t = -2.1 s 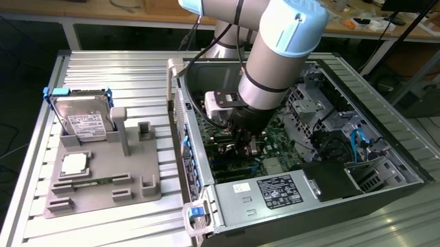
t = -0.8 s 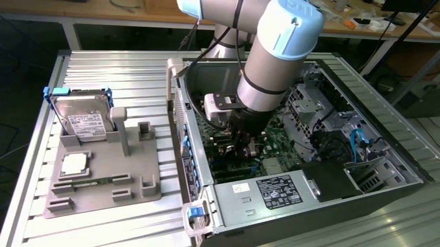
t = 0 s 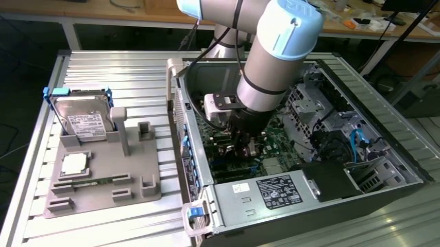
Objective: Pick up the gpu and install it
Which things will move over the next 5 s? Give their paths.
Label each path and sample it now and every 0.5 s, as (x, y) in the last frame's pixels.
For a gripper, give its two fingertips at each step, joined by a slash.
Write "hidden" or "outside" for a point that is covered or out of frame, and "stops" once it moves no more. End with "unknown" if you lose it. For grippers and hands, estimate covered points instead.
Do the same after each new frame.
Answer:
gripper: (232, 141)/(234, 147) (231, 141)/(233, 147) (231, 138)/(235, 149) (231, 135)/(235, 148) (233, 131)/(237, 144) (235, 128)/(239, 141) (236, 127)/(240, 139) (237, 131)/(238, 136) stops

